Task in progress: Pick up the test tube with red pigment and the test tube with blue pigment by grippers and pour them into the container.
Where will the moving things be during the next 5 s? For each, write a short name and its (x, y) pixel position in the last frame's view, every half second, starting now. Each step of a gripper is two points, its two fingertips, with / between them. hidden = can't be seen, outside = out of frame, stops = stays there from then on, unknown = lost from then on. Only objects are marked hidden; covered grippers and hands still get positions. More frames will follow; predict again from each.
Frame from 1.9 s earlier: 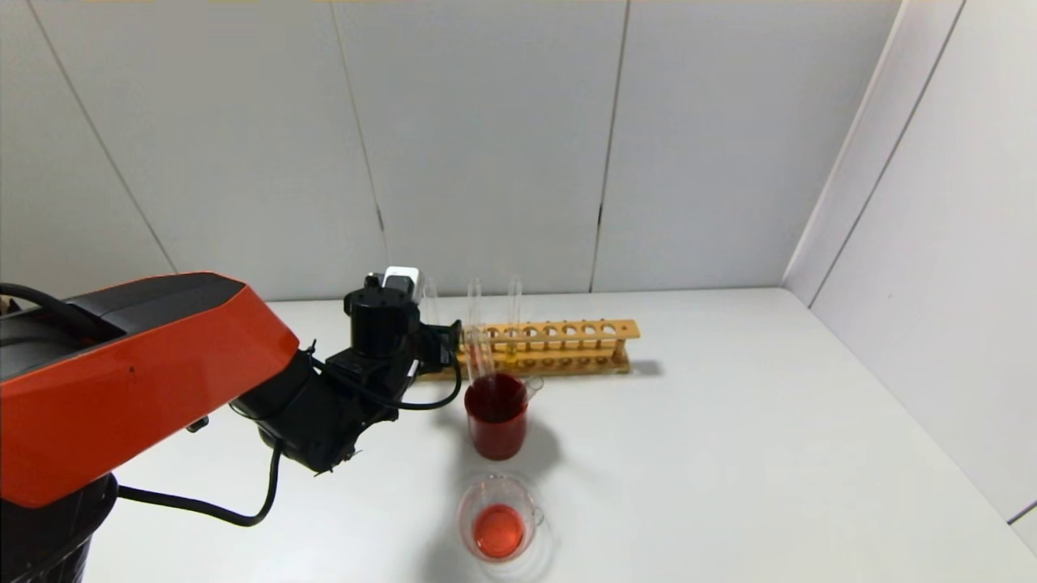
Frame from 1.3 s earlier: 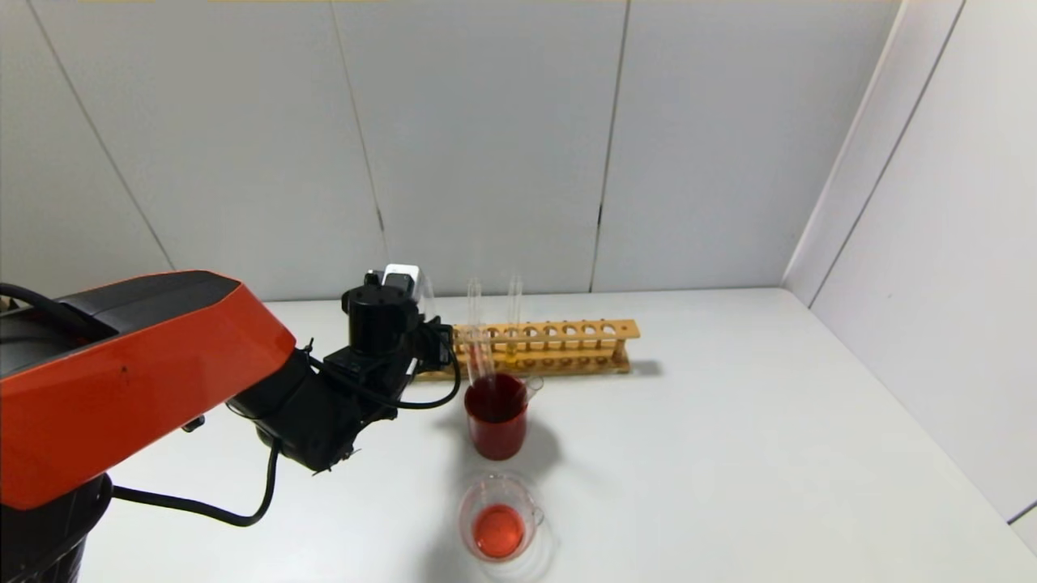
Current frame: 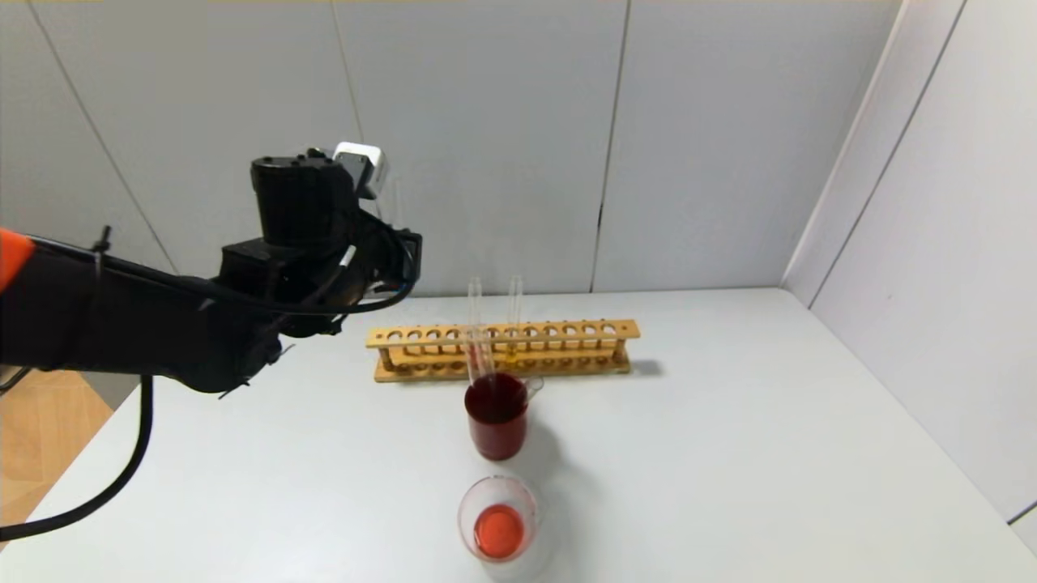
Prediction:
test tube with blue pigment: (395, 241) (332, 222) (305, 343) (324, 381) (344, 419) (363, 442) hidden hidden hidden hidden (419, 458)
robot's left gripper: (413, 228)/(425, 230) (337, 216)/(352, 219) (316, 346)/(331, 352) (301, 381)/(316, 389) (348, 401)/(360, 413) (406, 441)/(414, 456) (419, 463)/(425, 478) (424, 470)/(427, 485) (431, 461)/(432, 476) (452, 458)/(452, 473) (455, 463)/(454, 478)

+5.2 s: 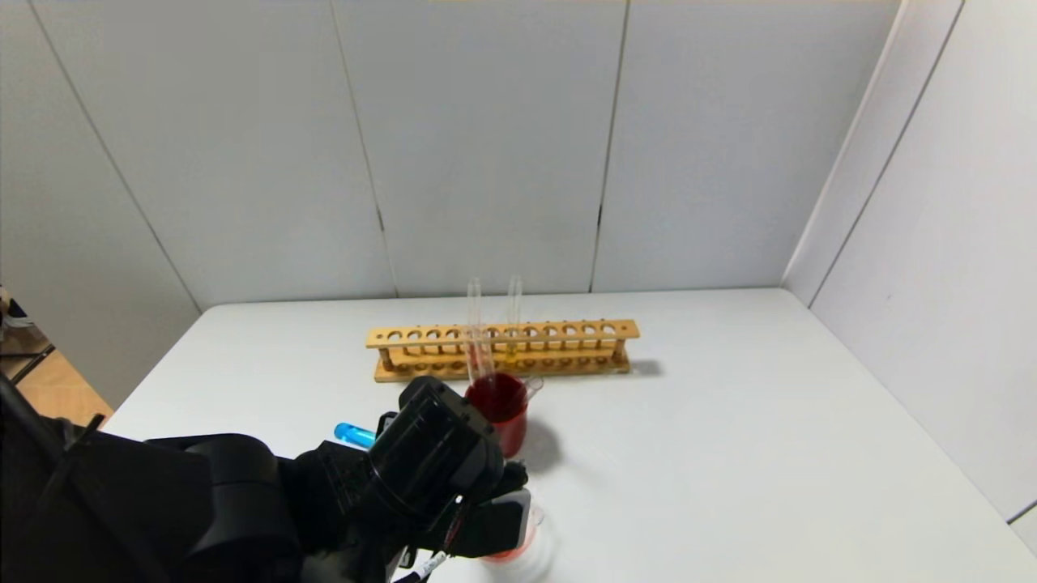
test tube with blue pigment: (418, 457) (420, 460) (423, 463) (424, 462) (425, 462) (426, 462) (430, 458) (434, 455) stops
robot's left gripper: (451, 464)/(449, 479) (452, 469)/(450, 484) (455, 473)/(452, 488) (456, 472)/(452, 486) (454, 467)/(449, 481) (455, 467)/(451, 480) (464, 462)/(459, 475) (468, 460)/(463, 472) (470, 455)/(464, 467) (473, 461)/(467, 474) (472, 463)/(466, 475)

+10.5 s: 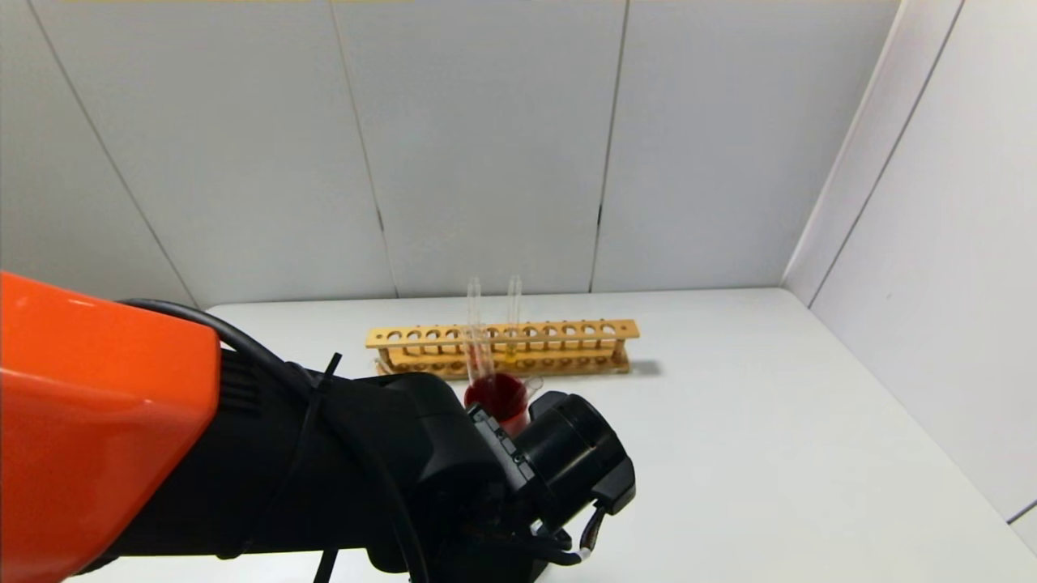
robot's left gripper: (474, 451)/(463, 462) (461, 438)/(452, 452) (412, 468)/(411, 485) (460, 417)/(472, 430) (495, 334)/(511, 339) (500, 341)/(514, 342) (510, 360)/(524, 361) (516, 360)/(528, 360) (510, 365)/(523, 366) (512, 373)/(524, 374) (495, 372)/(545, 376)

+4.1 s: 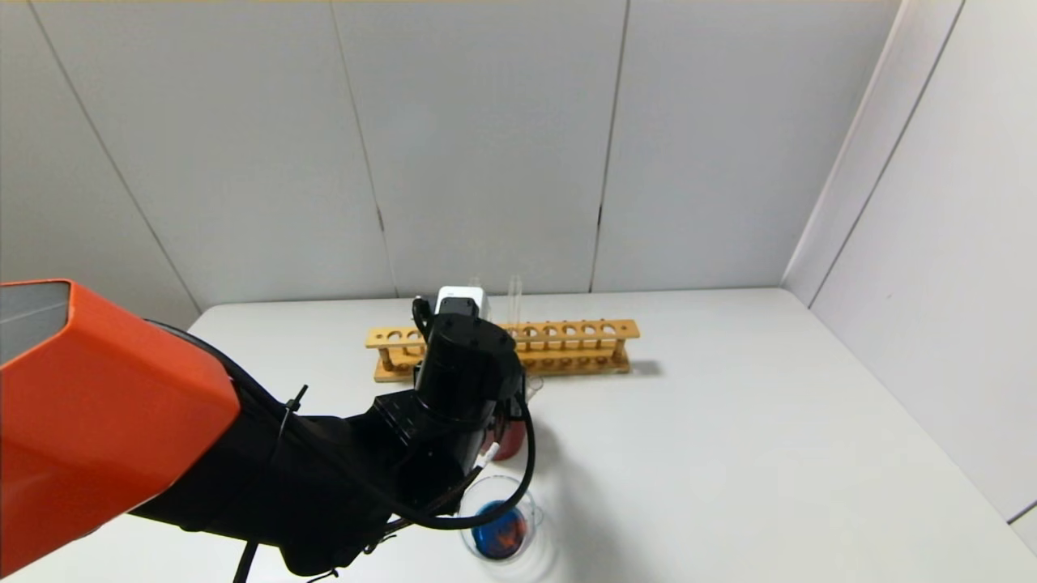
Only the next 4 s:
robot's left gripper: (511, 366)/(523, 367) (512, 373)/(525, 374) (491, 371)/(549, 376) (438, 320)/(536, 333) (131, 292)/(271, 290) outside outside outside outside

